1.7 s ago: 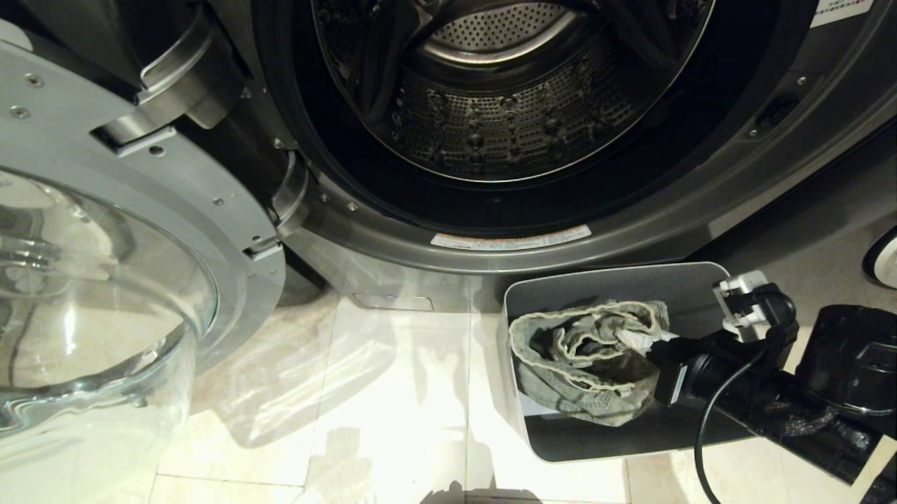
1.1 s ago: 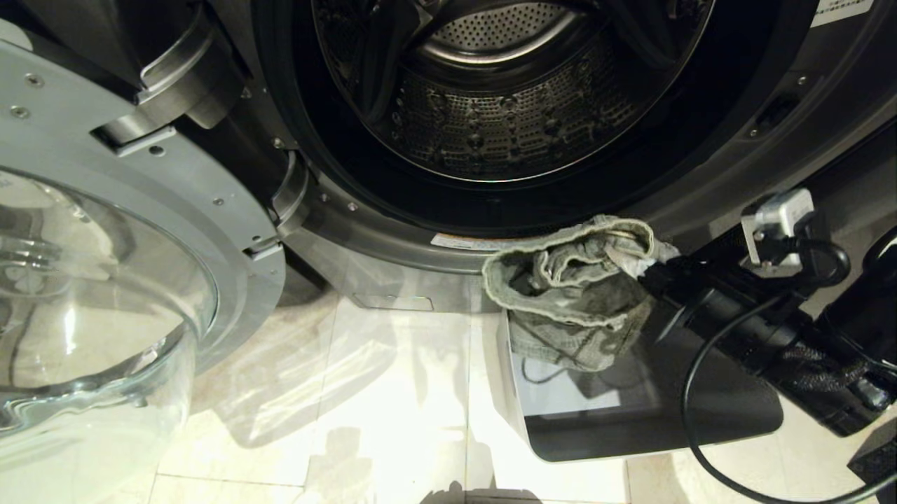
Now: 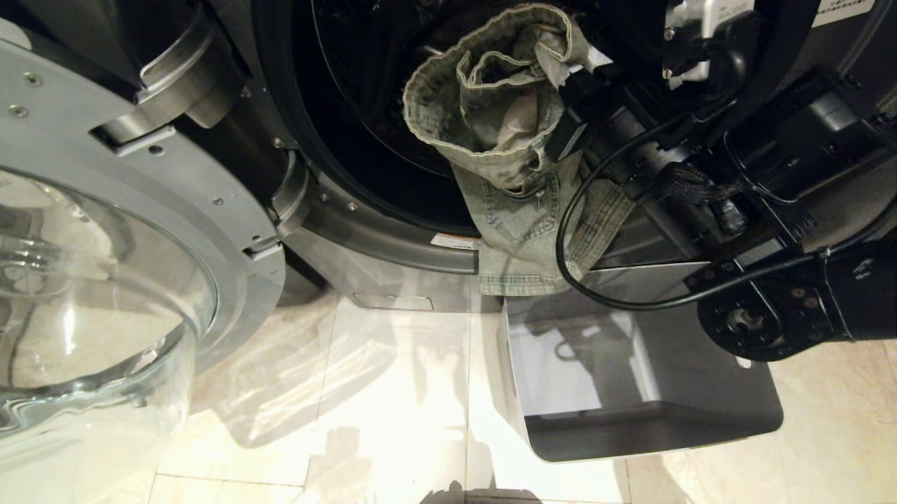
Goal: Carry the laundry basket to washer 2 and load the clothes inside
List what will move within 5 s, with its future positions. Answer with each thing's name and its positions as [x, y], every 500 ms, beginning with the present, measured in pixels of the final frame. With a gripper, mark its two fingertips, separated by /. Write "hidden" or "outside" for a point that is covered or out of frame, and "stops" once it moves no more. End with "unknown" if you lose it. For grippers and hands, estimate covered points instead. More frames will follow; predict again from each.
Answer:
olive green shorts: [516, 146] [507, 113] [499, 81] [501, 80] [509, 91] [503, 111] [498, 125] stops
robot's right gripper: [547, 34]/[557, 31] outside outside outside [545, 30]/[554, 28] [538, 50]/[555, 45] [511, 49]/[573, 31] [469, 85]/[546, 61] [499, 162]/[537, 148] [581, 303]/[584, 301] [725, 384]/[727, 383]

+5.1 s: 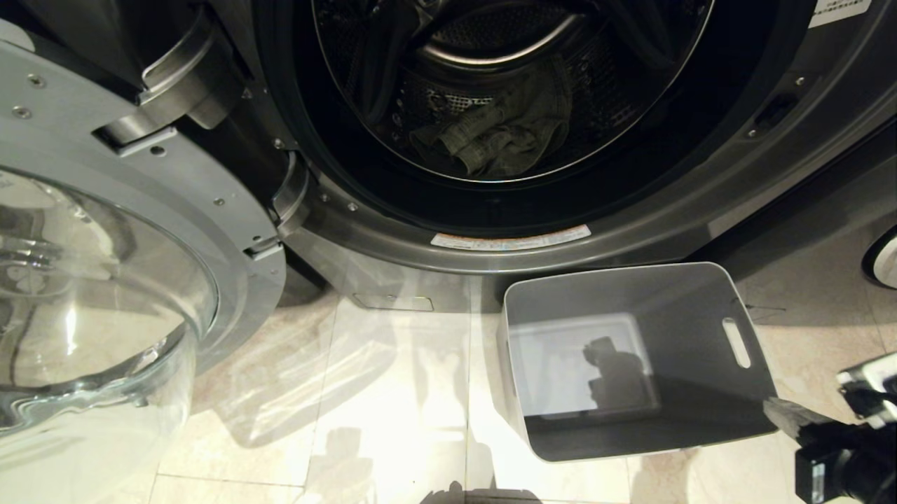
olive green shorts: [498, 125] [498, 125] [498, 125] [498, 126] [498, 127] [497, 133] [493, 160] [492, 188] [491, 216] [489, 240] [487, 257]
round glass washer door: [59, 270] [62, 270] [63, 270] [64, 270] [64, 270] [67, 270] [78, 271] [94, 276] [113, 286] [131, 298] [145, 305]
robot's right gripper: [769, 402]/[772, 401] [894, 423]/outside outside outside outside stops

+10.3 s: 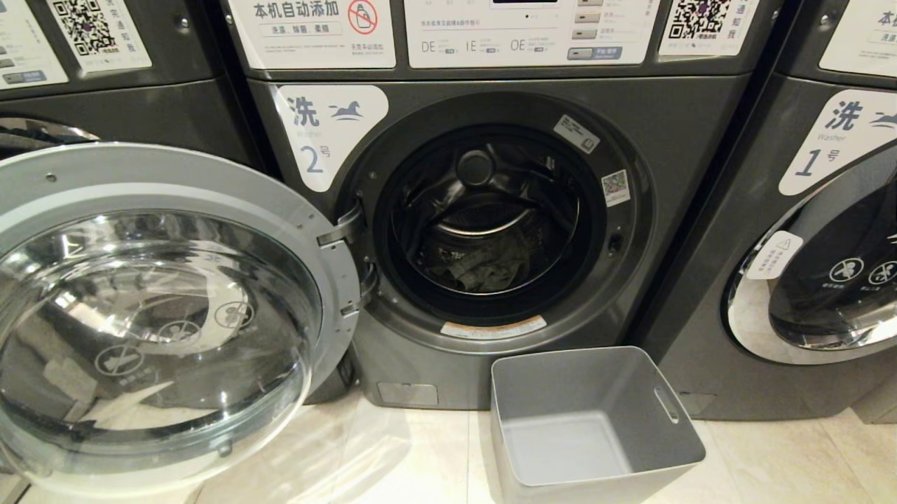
round glass washer door: [149, 316] [149, 336] [157, 357] [172, 370] [188, 378] [207, 385] [242, 387] [295, 384] [366, 374] [426, 360] [464, 339]
robot's left gripper: outside outside outside [0, 264]/[2, 262] [17, 284]/[18, 282] [50, 305]/[51, 303] [98, 309]/[99, 308] [156, 300]/[157, 299] [196, 291]/[196, 290] [233, 272]/[234, 271] [270, 200]/[271, 198]

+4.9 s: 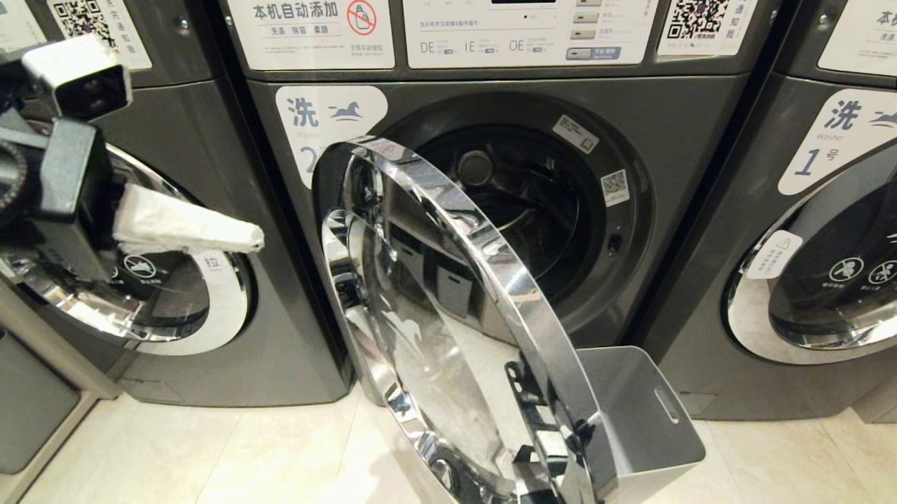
round glass washer door: [458, 343] [480, 328] [496, 318] [496, 318] [503, 288] [506, 251] [504, 241] [508, 252] [506, 246] [503, 239] [501, 233]
robot's left gripper: [258, 231]/[259, 230] [302, 186]/[304, 184] [280, 194]/[282, 192] [348, 211]/[350, 210] [438, 149]/[440, 147] [447, 162]/[449, 160] [405, 123]/[407, 121] [244, 65]/[246, 62] [78, 110]/[79, 107] [8, 181]/[10, 178] outside
robot's right gripper: outside outside outside outside [856, 349]/[852, 348] [698, 310]/[698, 310] [647, 286]/[649, 287] [628, 327]/[631, 327] [635, 320]/[638, 320] [653, 302]/[655, 302] [649, 281]/[652, 281]

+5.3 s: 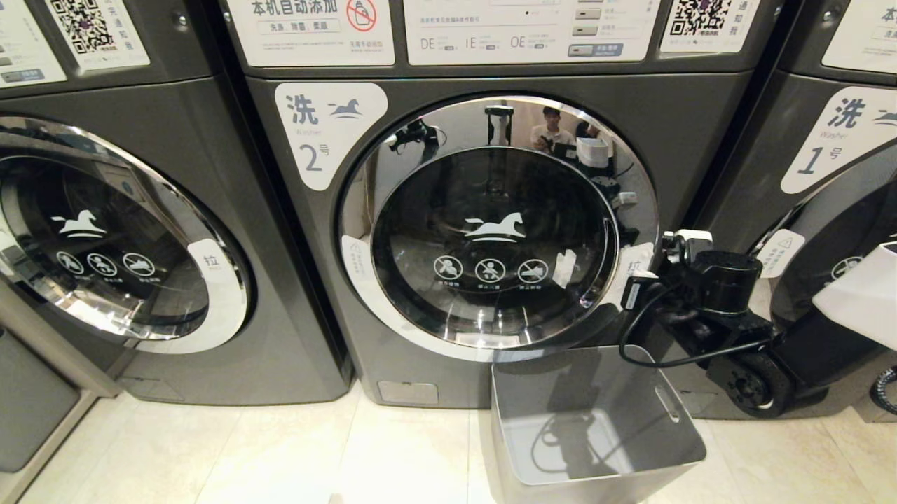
robot's right gripper: [640, 272]/[642, 273] [641, 261]/[643, 261] [631, 260]/[633, 260] [622, 262]/[624, 263] [617, 260]/[619, 260] [610, 256]/[612, 256] [601, 261]/[603, 261] [621, 269]/[623, 269] [646, 267]/[648, 267] [647, 244]/[649, 245] [633, 243]/[635, 243]

